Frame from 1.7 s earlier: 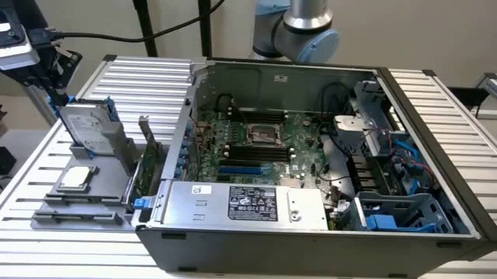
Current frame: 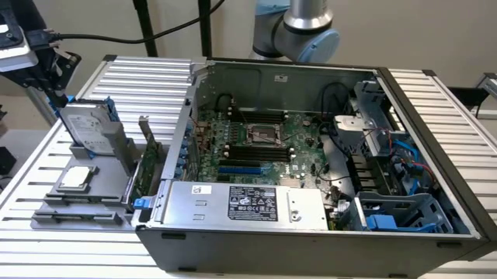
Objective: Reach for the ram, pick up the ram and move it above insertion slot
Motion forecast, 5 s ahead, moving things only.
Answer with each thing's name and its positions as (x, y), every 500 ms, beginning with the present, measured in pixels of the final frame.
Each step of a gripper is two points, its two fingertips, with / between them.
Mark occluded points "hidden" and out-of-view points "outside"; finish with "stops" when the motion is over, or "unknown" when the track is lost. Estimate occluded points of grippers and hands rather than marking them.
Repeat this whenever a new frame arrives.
gripper: (63, 104)/(63, 104) (60, 111)/(60, 111) (59, 119)/(58, 119) (55, 129)/(55, 129) (52, 141)/(51, 141) (48, 153)/(48, 153) (47, 163)/(47, 163) stops

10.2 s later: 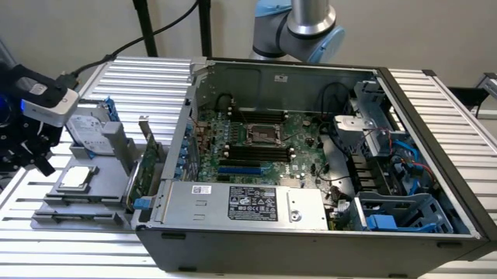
gripper: (48, 171)/(48, 171) (48, 172)/(48, 172) (49, 173)/(48, 173) (49, 174)/(49, 174) (50, 175)/(49, 175) (50, 176)/(50, 176) (52, 178)/(52, 178) (53, 181)/(53, 181) (56, 179)/(51, 186) (59, 176)/(49, 191) (60, 181)/(51, 195)

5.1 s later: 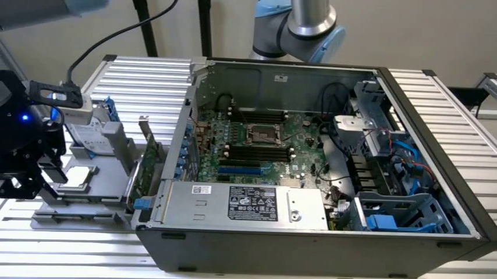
gripper: (60, 182)/(51, 196) (62, 186)/(54, 201) (65, 191)/(57, 206) (68, 195)/(61, 210) (72, 198)/(65, 213) (74, 201)/(67, 216) (76, 204)/(69, 218) (77, 205)/(70, 219) (77, 206)/(71, 220) (79, 208)/(73, 222) (81, 210)/(75, 224)

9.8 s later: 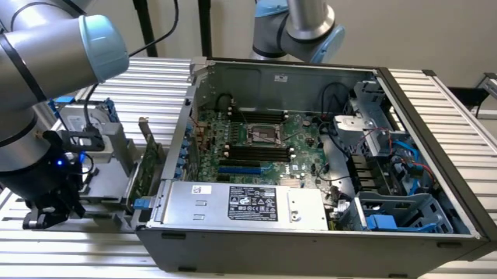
green RAM stick: (72, 214) (66, 208) (60, 201) (54, 193) (50, 186) (50, 177) (50, 168) (56, 159) (67, 147) (78, 137) (91, 130)
gripper: (76, 215)/(75, 217) (71, 208)/(70, 210) (66, 201)/(65, 203) (61, 193)/(60, 195) (56, 185)/(55, 187) (56, 177)/(55, 179) (59, 168)/(58, 170) (66, 158)/(64, 160) (75, 147)/(73, 150) (86, 137)/(85, 139) (101, 131)/(100, 133)

